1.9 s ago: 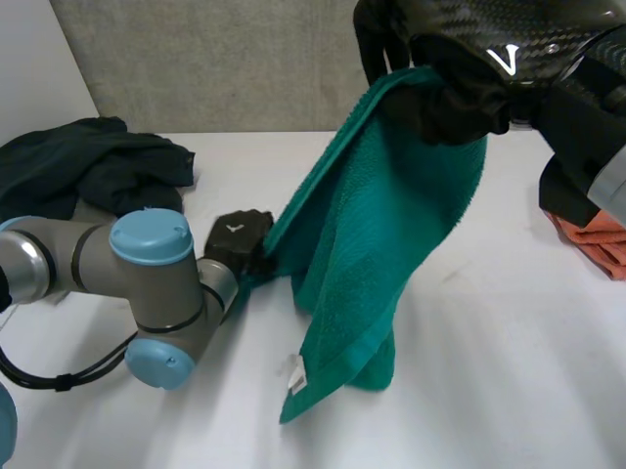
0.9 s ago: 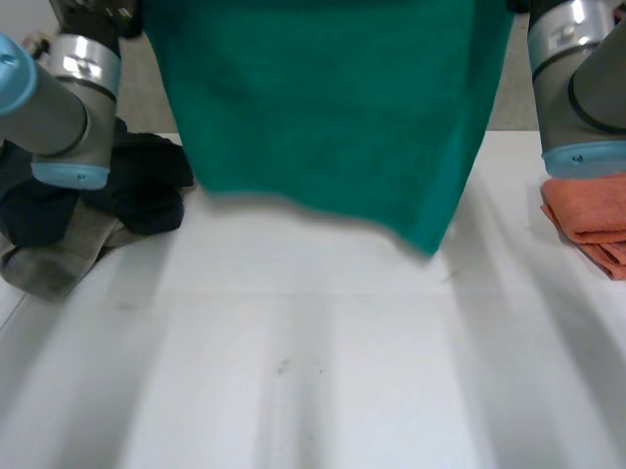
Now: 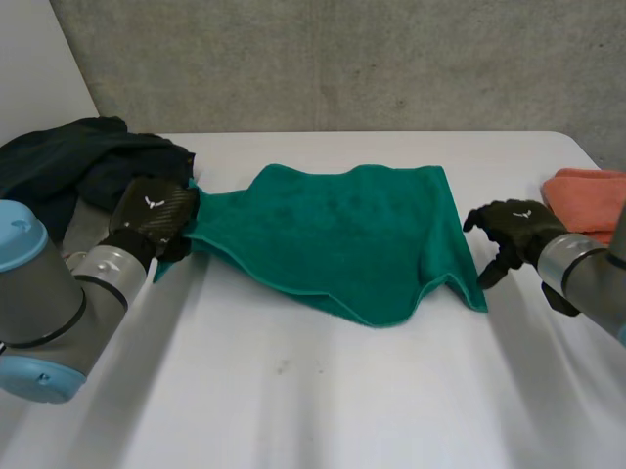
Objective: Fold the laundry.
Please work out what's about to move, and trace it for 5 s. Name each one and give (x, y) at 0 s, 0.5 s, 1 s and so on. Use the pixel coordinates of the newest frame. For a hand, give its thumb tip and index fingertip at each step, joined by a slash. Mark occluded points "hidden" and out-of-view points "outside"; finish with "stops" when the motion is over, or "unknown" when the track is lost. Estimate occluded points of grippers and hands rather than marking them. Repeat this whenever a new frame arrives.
green towel: (337, 236) (337, 236) (324, 223) (350, 263) (351, 274) (352, 284) (352, 280) (351, 270) stops
left robot hand: (188, 244)/(195, 223) (189, 231)/(195, 210) (146, 211)/(149, 193) (147, 232)/(155, 212) (159, 277)/(170, 259) (172, 323)/(185, 305) (185, 276)/(198, 258) (201, 262)/(223, 203) (191, 270)/(218, 191) (197, 278)/(226, 194) (206, 278)/(234, 191)
right robot hand: (482, 284)/(466, 228) (448, 306)/(440, 259) (536, 194)/(525, 179) (547, 220)/(526, 201) (543, 267)/(523, 250) (539, 315)/(521, 299) (518, 260)/(499, 242) (495, 215)/(477, 182) (531, 279)/(501, 228) (577, 281)/(552, 240) (525, 296)/(503, 251)

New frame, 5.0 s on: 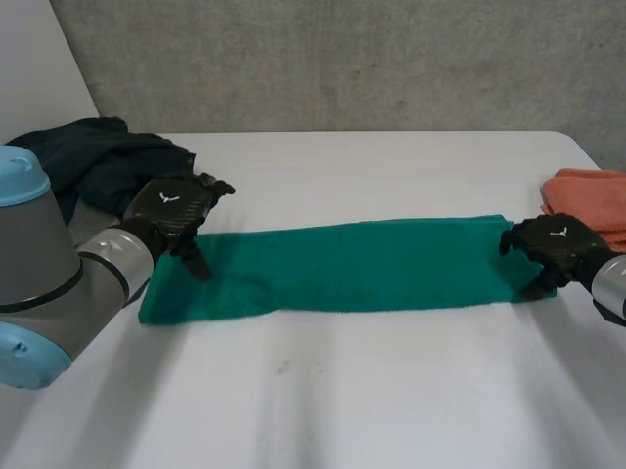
green towel: (350, 268) (375, 272) (400, 276) (425, 279) (328, 278) (348, 289) (347, 300) (328, 308) (325, 311) (321, 308) (313, 296)
left robot hand: (206, 278)/(234, 191) (206, 276)/(235, 187) (206, 274)/(236, 183) (206, 272)/(238, 179) (190, 262)/(219, 165) (222, 258)/(255, 160) (236, 250)/(268, 150) (262, 282)/(279, 187) (306, 337)/(317, 252) (317, 243)/(370, 143) (331, 272)/(399, 177)
right robot hand: (525, 296)/(503, 251) (559, 280)/(541, 242) (592, 265)/(578, 234) (624, 249)/(616, 225) (256, 288)/(238, 274) (372, 274)/(354, 252) (392, 283)/(363, 245) (341, 312)/(300, 247) (377, 338)/(339, 265) (355, 357)/(307, 284) (328, 327)/(301, 285)

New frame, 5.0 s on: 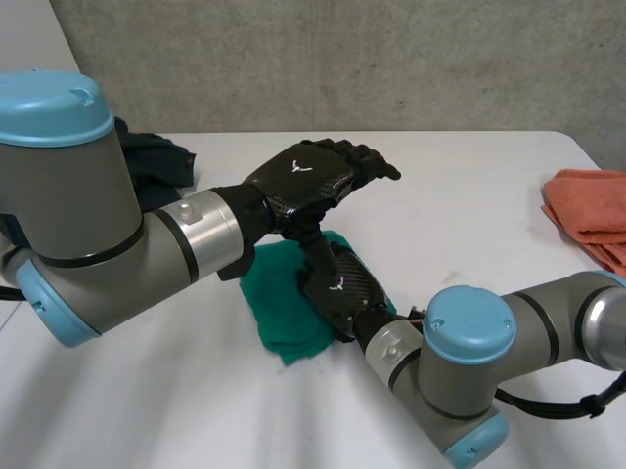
green towel: (313, 296) (442, 125) (599, 191) (601, 202) (602, 207) (602, 207) (602, 207) (602, 207) (602, 207) (602, 207) hidden
dark navy shorts: (93, 176) (93, 176) (93, 176) (93, 176) (93, 176) (146, 198) (235, 234) (297, 249) (318, 231) (338, 214) (328, 244)
left robot hand: (331, 272)/(399, 177) (314, 226)/(379, 119) (321, 244)/(383, 141) (329, 251)/(396, 146) (307, 169)/(336, 59) (298, 130)/(307, 43) (310, 160)/(329, 114) (304, 170)/(330, 145) (270, 150)/(298, 118) (237, 131)/(266, 91) (217, 135)/(238, 109)
right robot hand: (328, 327)/(301, 285) (465, 122)/(450, 86) outside outside outside outside outside (503, 259)/(465, 177) (495, 204)/(461, 145) (486, 148)/(458, 112) (411, 161)/(387, 135)

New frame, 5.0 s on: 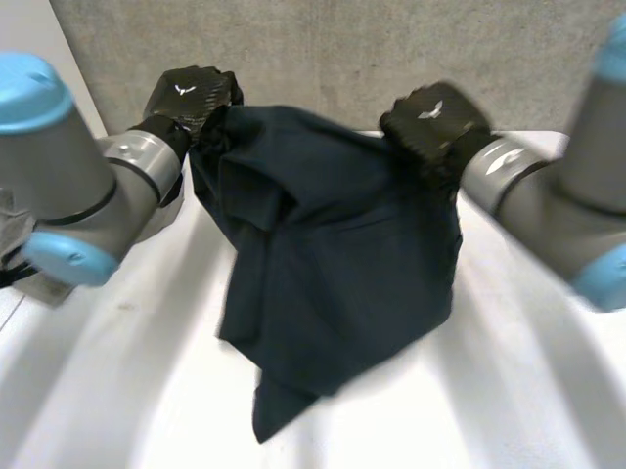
dark navy shorts: (328, 244) (295, 264) (295, 264) (290, 196) (284, 128) (279, 61) (308, 239) (308, 239) (310, 234) (312, 230) (313, 227)
left robot hand: (217, 135)/(238, 109) (202, 205)/(220, 119) (210, 332)/(240, 273) (194, 233)/(218, 185) (178, 134)/(197, 97) (161, 34)/(176, 10) (213, 272)/(252, 221) (209, 358)/(238, 298) (218, 298)/(236, 263) (219, 256)/(232, 232) (217, 234)/(230, 212)
right robot hand: (411, 161)/(387, 135) (433, 250)/(397, 167) (401, 308)/(382, 272) (421, 223)/(403, 189) (440, 138)/(424, 107) (460, 54)/(445, 24) (421, 288)/(400, 256) (423, 291)/(400, 257) (423, 293)/(401, 260) (423, 308)/(402, 265) (425, 311)/(406, 266)

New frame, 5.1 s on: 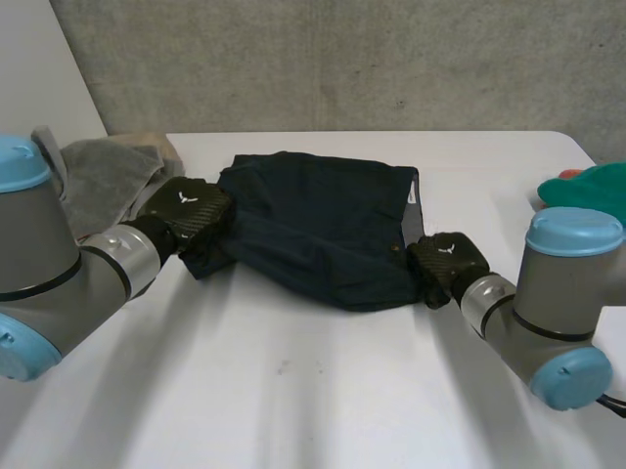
dark navy shorts: (313, 227) (317, 201) (330, 242) (313, 247) (299, 263) (301, 317) (301, 327) (299, 327) (301, 319) (303, 313) (310, 293)
left robot hand: (219, 236)/(233, 213) (188, 150)/(202, 133) (204, 196)/(219, 185) (201, 284)/(221, 260) (199, 341)/(226, 303) (201, 280)/(240, 216) (219, 265)/(242, 231) (190, 299)/(225, 246) (175, 361)/(221, 283) (202, 429)/(245, 352) (213, 352)/(241, 297)
right robot hand: (426, 295)/(411, 264) (468, 140)/(452, 117) (454, 188)/(438, 167) (443, 236)/(424, 212) (438, 289)/(416, 261) (450, 356)/(426, 327) (450, 371)/(426, 343) (450, 370)/(425, 343) (453, 335)/(434, 310) (454, 310)/(438, 284) (454, 276)/(438, 251)

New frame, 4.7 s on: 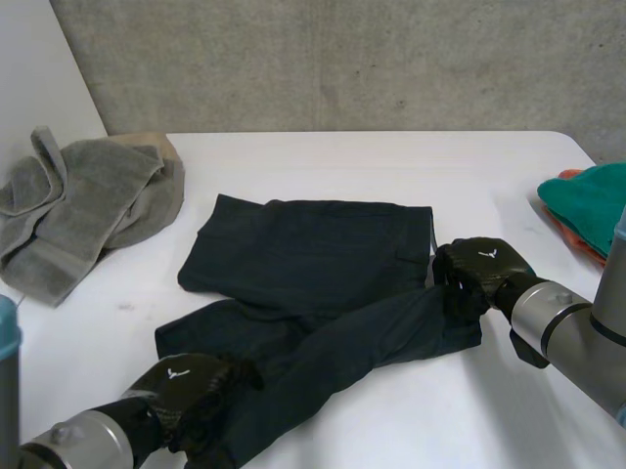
dark navy shorts: (303, 313) (314, 279) (324, 249) (324, 237) (330, 245) (345, 260) (357, 272) (357, 274) (355, 269) (357, 222) (547, 158)
left robot hand: (220, 454)/(260, 384) (208, 283)/(228, 239) (221, 197)/(240, 140) (227, 200)/(260, 129) (247, 213)/(283, 139) (286, 219)/(317, 139) (314, 233)/(339, 151) (311, 265)/(343, 184) (362, 229)/(430, 117) (353, 212)/(416, 104) (350, 197)/(413, 82)
right robot hand: (453, 308)/(437, 281) (454, 254)/(439, 230) (435, 207)/(416, 166) (425, 239)/(409, 195) (421, 263)/(404, 213) (410, 249)/(387, 178) (408, 242)/(379, 157) (427, 278)/(396, 202) (393, 323)/(364, 251) (395, 225)/(376, 188) outside

